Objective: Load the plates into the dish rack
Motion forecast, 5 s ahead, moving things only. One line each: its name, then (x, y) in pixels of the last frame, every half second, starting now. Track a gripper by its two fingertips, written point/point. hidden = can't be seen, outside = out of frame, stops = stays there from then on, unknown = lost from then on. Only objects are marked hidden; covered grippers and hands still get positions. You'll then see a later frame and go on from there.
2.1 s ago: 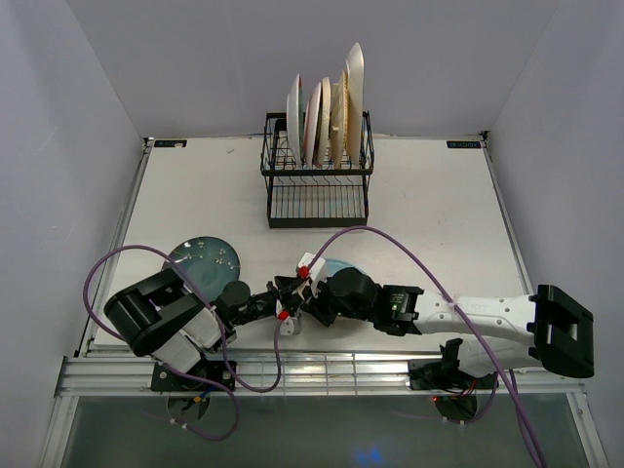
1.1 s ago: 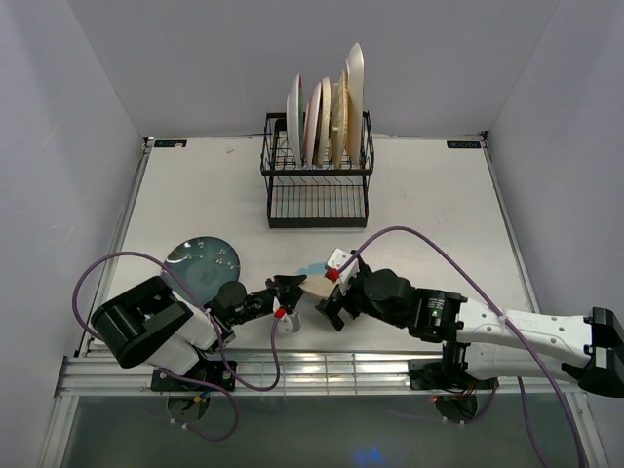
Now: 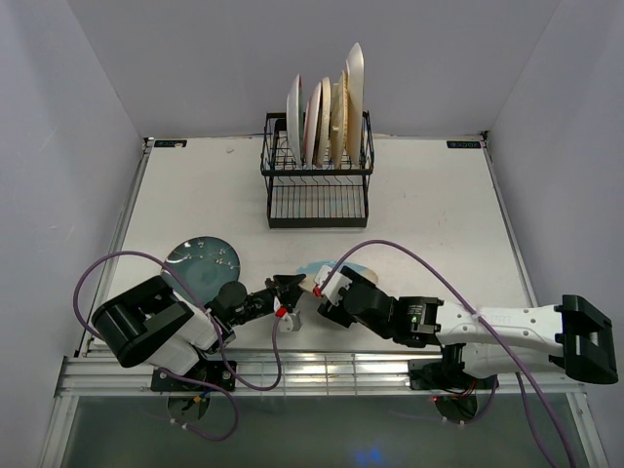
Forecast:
light blue and cream plate: (337, 280) (337, 279) (338, 278) (341, 276) (332, 274) (291, 227) (265, 171) (259, 132) (276, 118) (288, 117) (287, 124)
robot's left gripper: (307, 275)/(308, 282) (306, 274)/(308, 282) (304, 267)/(308, 282) (291, 244)/(308, 273) (238, 220)/(274, 238) (202, 219)/(242, 226) (192, 221)/(232, 224) stops
robot's right gripper: (330, 303)/(343, 281) (334, 301)/(340, 290) (335, 299)/(339, 290) (339, 291)/(342, 287) (331, 286)/(334, 282) (292, 246)/(297, 242) (270, 199)/(276, 196) (260, 134)/(266, 132) (271, 122)/(277, 121) (284, 118)/(290, 118) (281, 123)/(286, 123)

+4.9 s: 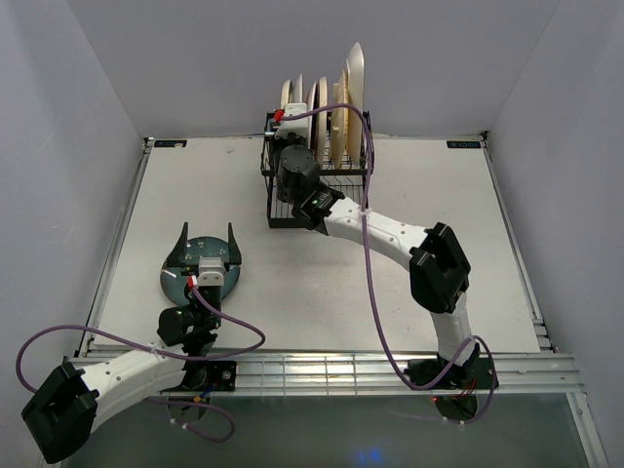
robot's left gripper: (188, 221)/(229, 221) (188, 221)/(229, 221) (189, 221)/(229, 222) (187, 221)/(227, 221) (177, 220)/(217, 218) (173, 216)/(214, 218) (181, 221)/(219, 224) (176, 225)/(213, 227) stops
robot's right gripper: (281, 123)/(287, 123) (282, 122)/(288, 122) (284, 109)/(300, 110) (284, 109)/(305, 109) (293, 155)/(317, 152) (314, 229)/(342, 219) (295, 286)/(317, 259) (264, 311)/(267, 289) (246, 315)/(246, 291) (237, 296)/(233, 277) (227, 292)/(222, 278)

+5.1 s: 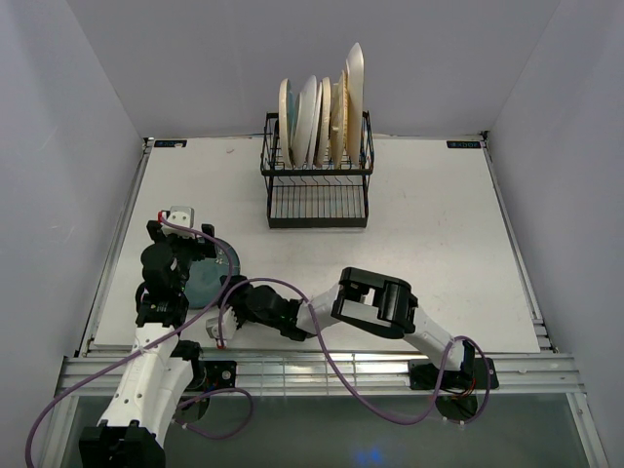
dark teal plate: (200, 272) (201, 271) (214, 269) (237, 267) (254, 263) (263, 261) (249, 222) (254, 168) (254, 142) (245, 115) (258, 106)
robot's left gripper: (177, 224)/(211, 227) (177, 224)/(211, 227) (177, 223)/(211, 226) (166, 218)/(203, 219) (160, 219)/(198, 219) stops
robot's right gripper: (226, 292)/(221, 278) (219, 289)/(219, 287) (232, 290)/(231, 289) (259, 285)/(258, 283) (267, 284)/(267, 283) (275, 288)/(275, 287) (254, 239)/(254, 237) (256, 186)/(258, 185) (248, 154)/(249, 153) (244, 126)/(246, 125) (252, 116)/(254, 116)

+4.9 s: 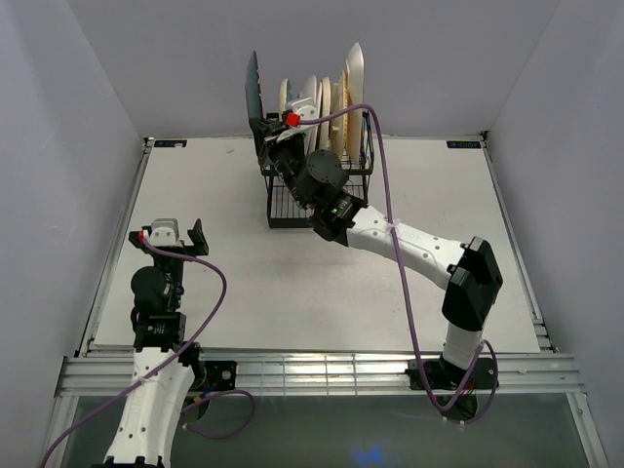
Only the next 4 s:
dark teal plate: (255, 105) (273, 109) (282, 114) (279, 120) stops
robot's left gripper: (160, 219)/(197, 219) (160, 220)/(197, 219) (160, 220)/(197, 219) (160, 220)/(197, 219) (160, 220)/(197, 220) (160, 220)/(197, 220) (166, 221)/(202, 221) (180, 223)/(213, 223) (190, 230)/(221, 229)
robot's right gripper: (251, 117)/(253, 116) (270, 115)/(272, 115) (278, 117)/(280, 117) (274, 125)/(276, 125) (275, 117)/(281, 116) (281, 110)/(291, 109) (306, 115)/(327, 109) (360, 190)/(394, 180) (382, 246)/(415, 238)

